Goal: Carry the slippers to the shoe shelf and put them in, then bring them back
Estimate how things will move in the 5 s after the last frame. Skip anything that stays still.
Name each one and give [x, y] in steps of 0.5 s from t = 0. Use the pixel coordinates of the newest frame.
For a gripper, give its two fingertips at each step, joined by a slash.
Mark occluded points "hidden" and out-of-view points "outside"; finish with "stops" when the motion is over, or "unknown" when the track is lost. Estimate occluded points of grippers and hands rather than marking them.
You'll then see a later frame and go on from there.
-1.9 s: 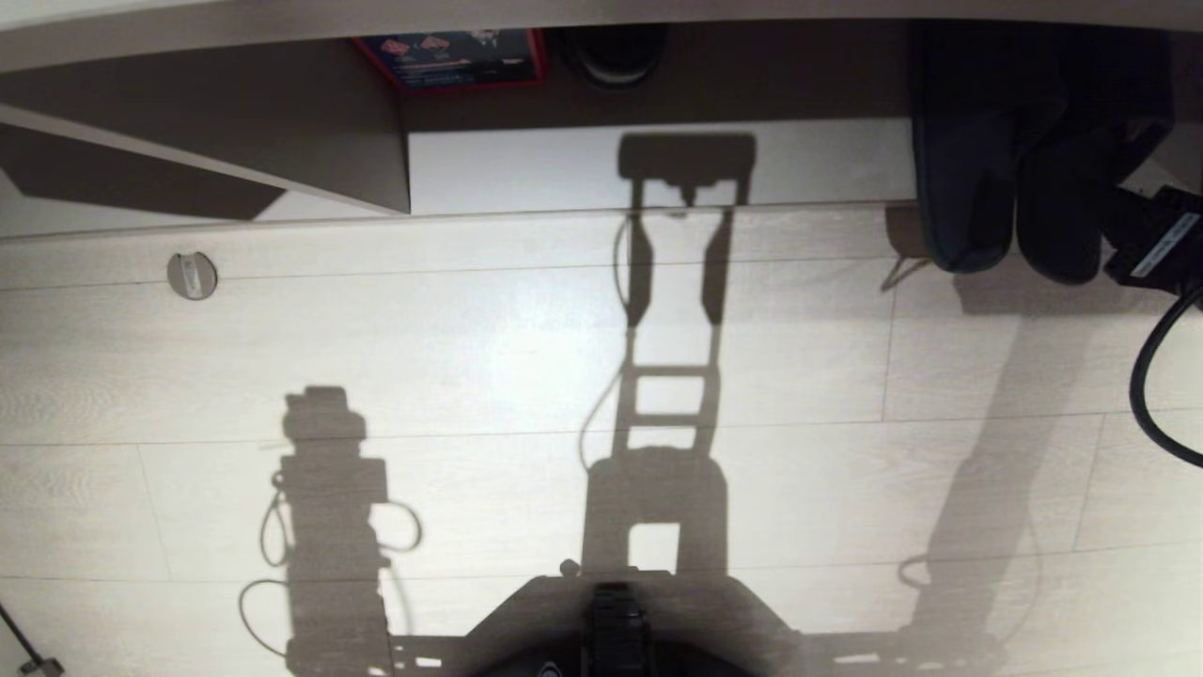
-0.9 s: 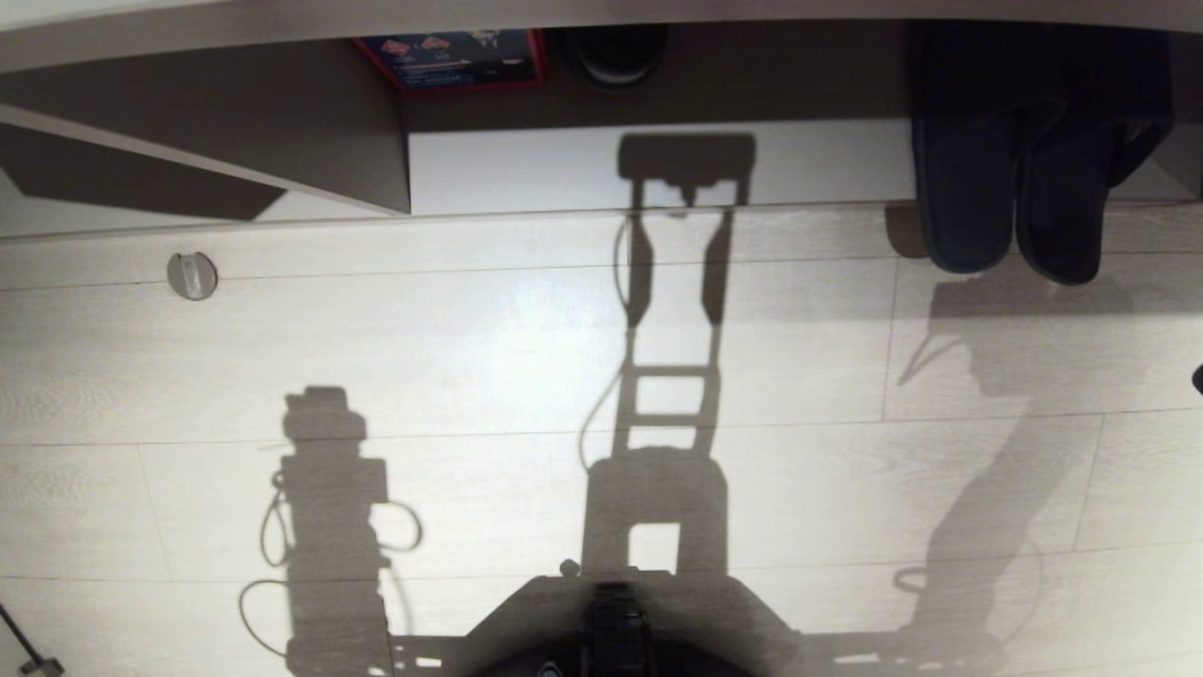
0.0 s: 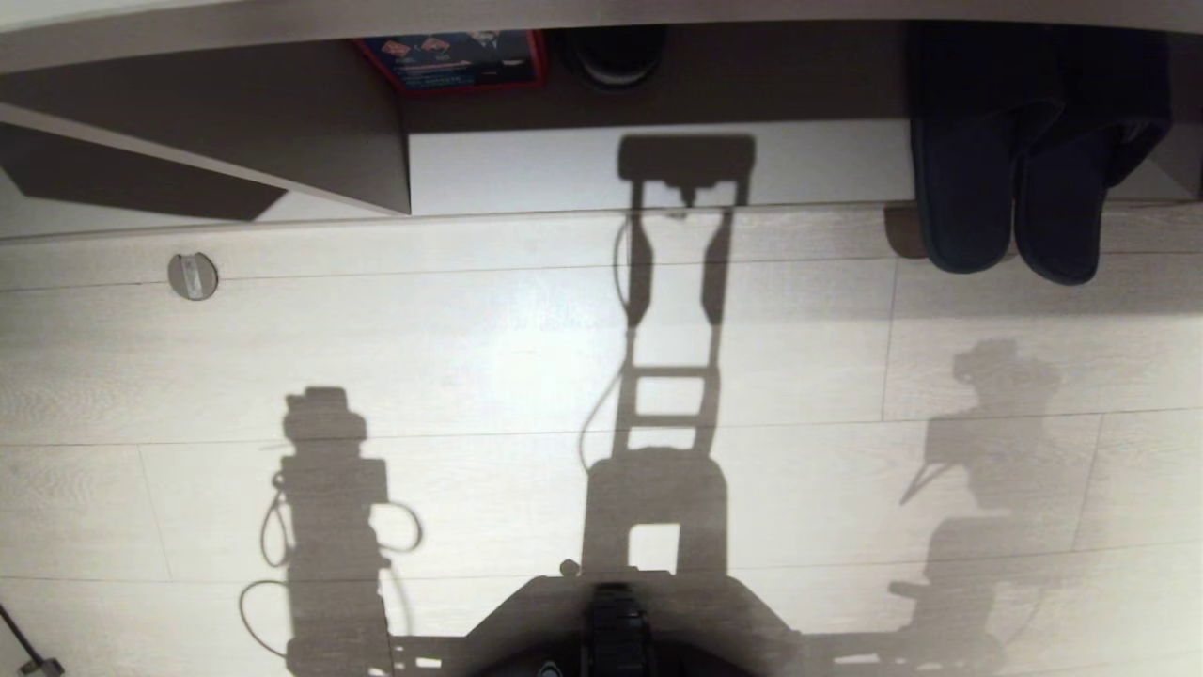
robot's right gripper: outside outside outside outside outside outside [1136, 414]/[1140, 414] [1108, 319]/[1112, 319] [1100, 256]/[1104, 256] [1103, 238]/[1107, 238] [1101, 225]/[1106, 226]

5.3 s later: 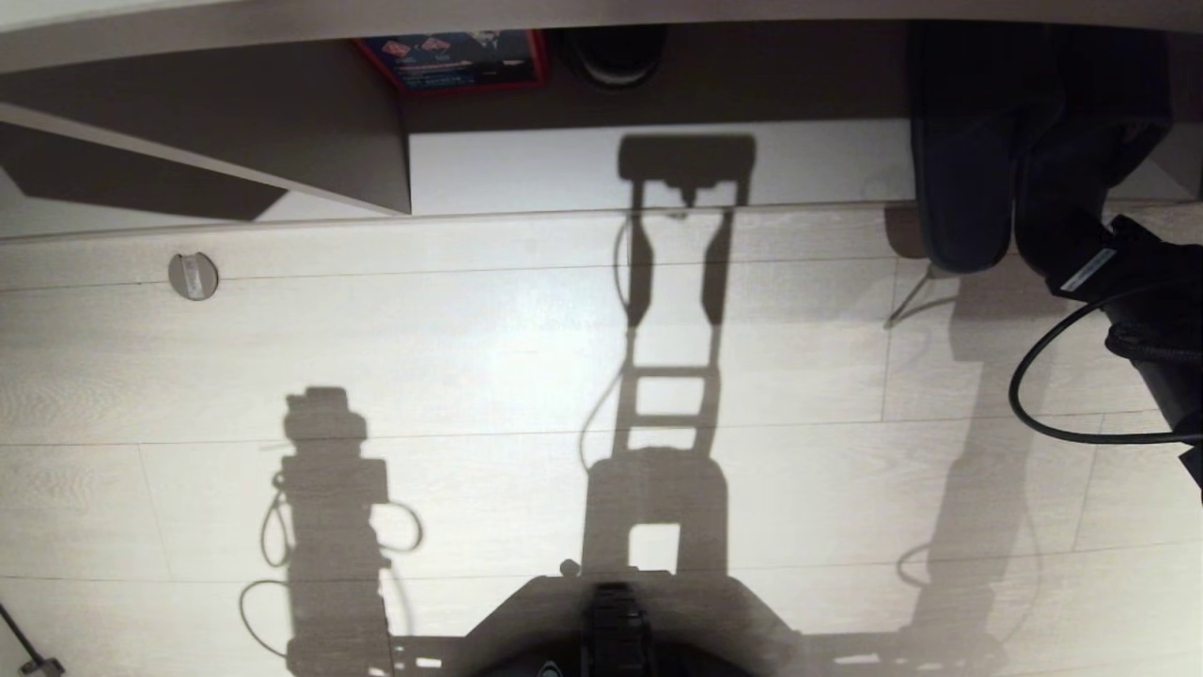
dark blue slipper: [977, 137] [977, 137] [977, 137] [977, 135] [973, 125] [972, 120] [972, 118] [977, 111] [988, 111] [1000, 109] [1018, 103]
dark blue slipper: [1088, 147] [1088, 147] [1088, 147] [1088, 147] [1088, 147] [1088, 147] [1088, 147] [1088, 147] [1093, 143] [1101, 140] [1130, 138]
robot's right gripper: [1079, 218]/[1123, 228] [1052, 206]/[1139, 227] [1038, 187]/[1136, 214] [1034, 157]/[1136, 186] [1021, 135]/[1123, 161] [1015, 123]/[1116, 149] [1010, 117]/[1111, 143] [1004, 110]/[1104, 134] [1018, 111]/[1094, 130] [1056, 121]/[1059, 121] [1091, 101]/[1094, 101]

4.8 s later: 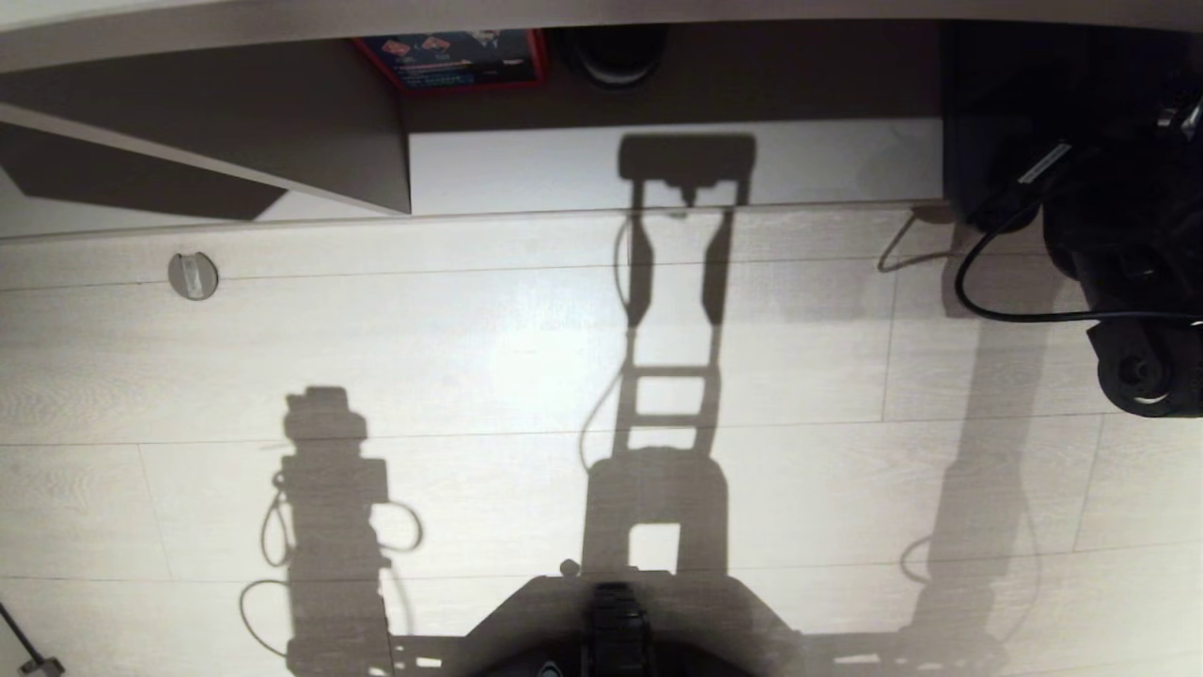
dark blue slipper: [1006, 105] [1035, 105] [1060, 122] [1090, 163] [1113, 274] [1142, 408] [1137, 535] [1111, 607] [1094, 639] [1081, 655] [1088, 655]
dark blue slipper: [1111, 137] [1155, 144] [1190, 169] hidden hidden hidden hidden hidden [1198, 566] [1194, 612] [1196, 613]
robot's right gripper: [1067, 113]/[1070, 114] [1123, 97]/[1126, 98] [1148, 132]/[1151, 133] [1192, 174]/[1196, 175] outside outside outside outside outside outside outside

